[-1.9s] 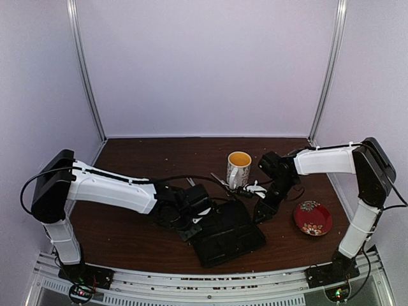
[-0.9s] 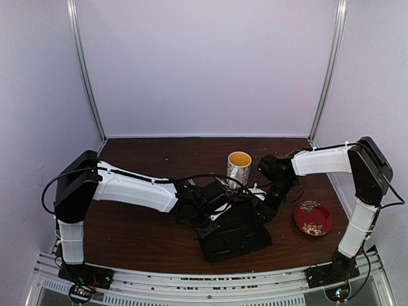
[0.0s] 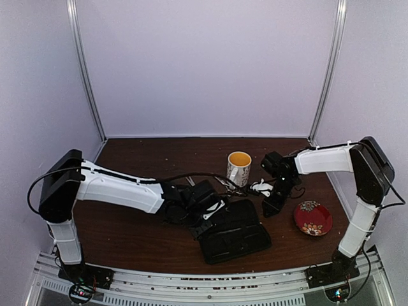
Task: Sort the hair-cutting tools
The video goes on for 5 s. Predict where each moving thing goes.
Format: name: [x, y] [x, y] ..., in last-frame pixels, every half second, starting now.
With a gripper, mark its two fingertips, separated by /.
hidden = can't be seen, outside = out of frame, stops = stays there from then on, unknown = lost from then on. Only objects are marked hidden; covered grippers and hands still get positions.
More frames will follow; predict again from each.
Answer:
black zippered tool case: [233, 231] [223, 235] stops
robot's left gripper: [205, 224]/[205, 224] [199, 228]/[200, 229] [205, 228]/[205, 228] [203, 224]/[207, 229] [163, 168]/[190, 183] [147, 103]/[174, 107] [151, 74]/[174, 56] [166, 87]/[189, 75] [154, 136]/[181, 147] [167, 169]/[181, 172] [181, 181]/[196, 182]
robot's right gripper: [265, 216]/[267, 213] [250, 224]/[251, 222] [248, 228]/[249, 225] [248, 227]/[250, 225] [263, 204]/[266, 197] [267, 182]/[271, 173] [267, 183]/[272, 174] [267, 183]/[271, 174] [271, 158]/[288, 142] [279, 154]/[297, 142] [275, 162]/[287, 153]

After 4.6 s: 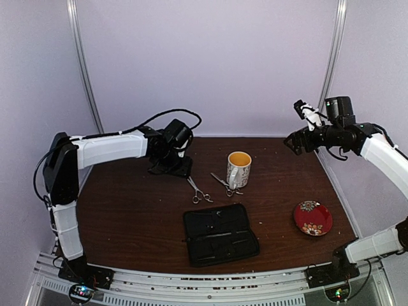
silver cutting scissors: [198, 191] [198, 191] [198, 191] [194, 193] [185, 196] [175, 199] [173, 200] [173, 201] [173, 201] stops
robot's left gripper: [175, 171]/[189, 174] [182, 184]/[197, 185] [189, 187]/[201, 186] [191, 187]/[202, 190] [178, 194]/[189, 198] [172, 199]/[180, 203] [171, 202]/[177, 207] [172, 194]/[178, 198] [172, 196]/[180, 200] [170, 199]/[176, 202] [171, 199]/[172, 200]
robot's right gripper: [284, 142]/[303, 132] [274, 165]/[285, 154] [274, 167]/[284, 155] [274, 169]/[283, 158] [272, 172]/[282, 160] [272, 172]/[282, 161] [272, 173]/[281, 162] [272, 174]/[281, 163] [271, 176]/[280, 165] stops

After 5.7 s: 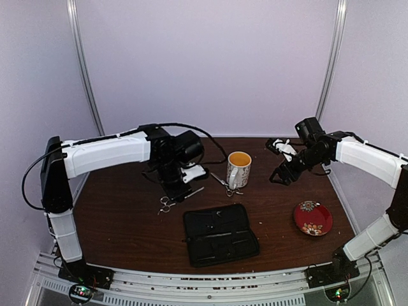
silver cutting scissors: [178, 200] [181, 229] [184, 255] [184, 254] [196, 248] [206, 246] stops
robot's left gripper: [179, 198]/[180, 199] [183, 237]/[183, 238] [186, 254]/[186, 256] [184, 255]/[185, 256] [197, 248]/[198, 249] [207, 245]/[208, 247] [211, 245]/[212, 249] [195, 235]/[197, 242] [188, 239]/[190, 245] [193, 239]/[195, 248] [193, 243]/[195, 252]
robot's right gripper: [270, 180]/[279, 169] [269, 181]/[277, 171] [268, 183]/[276, 173] [268, 183]/[276, 172] [267, 183]/[275, 172] [267, 183]/[275, 173] [266, 184]/[274, 174] [266, 186]/[273, 176] [265, 187]/[272, 177] stops

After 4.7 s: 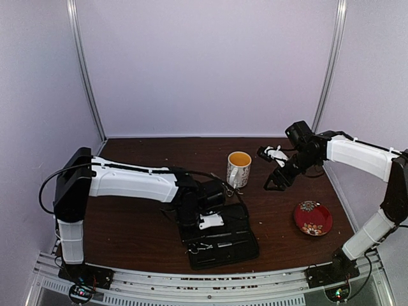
black zippered tool case: [221, 237] [221, 237] [221, 237] [221, 235] [222, 235] [222, 235] [222, 235] [223, 236] [205, 230] [195, 226] [195, 226]
silver cutting scissors: [208, 246] [208, 246] [213, 245] [220, 244] [221, 244] [221, 244] [221, 244] [221, 245] [203, 240] [192, 235] [192, 235]
robot's left gripper: [193, 239]/[195, 249] [194, 243]/[196, 252] [201, 242]/[203, 250] [211, 242]/[214, 250] [209, 239]/[211, 248] [191, 213]/[196, 221] [179, 216]/[185, 220] [186, 219]/[186, 219] [164, 205]/[164, 205] [158, 184]/[170, 193] [145, 132]/[170, 137]
robot's right gripper: [265, 188]/[272, 178] [264, 190]/[271, 180] [263, 190]/[270, 180] [263, 191]/[270, 180] [263, 191]/[270, 180] [263, 192]/[269, 181] [263, 192]/[269, 181] [263, 193]/[269, 182] [262, 194]/[268, 183] [251, 192]/[256, 179] [216, 176]/[221, 168]

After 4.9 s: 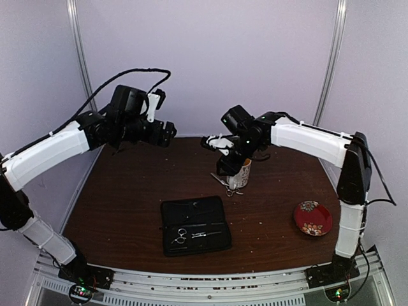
robot's left gripper: [151, 126]/[175, 133] [155, 129]/[175, 134] [156, 125]/[175, 129] [166, 131]/[181, 135] [169, 133]/[182, 137] [171, 136]/[184, 139] [172, 136]/[184, 140] [173, 137]/[184, 140] [175, 139]/[186, 143] stops
robot's right gripper: [220, 173]/[225, 165] [211, 180]/[218, 171] [213, 184]/[220, 175] [213, 183]/[222, 174] [213, 183]/[221, 175] [218, 189]/[225, 182] [222, 197]/[228, 189] [228, 199]/[233, 192] [228, 201]/[233, 193] [229, 204]/[230, 202] [246, 219]/[246, 218]

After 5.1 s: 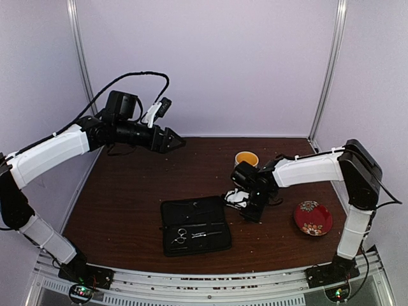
silver thinning scissors: hidden hidden [258, 218] [258, 218] [258, 218] [258, 218] [260, 220] [260, 218] [246, 223] [240, 231] [233, 234]
robot's left gripper: [172, 139]/[185, 143] [156, 131]/[175, 139] [142, 125]/[165, 131] [144, 143]/[158, 146] [140, 157]/[153, 160] [142, 165]/[154, 168] [144, 171]/[156, 173] [147, 215]/[157, 216] [167, 242]/[171, 242] [164, 249]/[167, 249] [164, 249]/[167, 249]
robot's right gripper: [249, 220]/[249, 220] [264, 227]/[266, 219] [275, 204]/[279, 193] [281, 196]/[286, 183] [261, 222]/[262, 211] [260, 223]/[261, 215] [261, 220]/[261, 218] [262, 217]/[262, 215] [247, 225]/[246, 223] [242, 232]/[241, 229] [234, 234]/[233, 232]

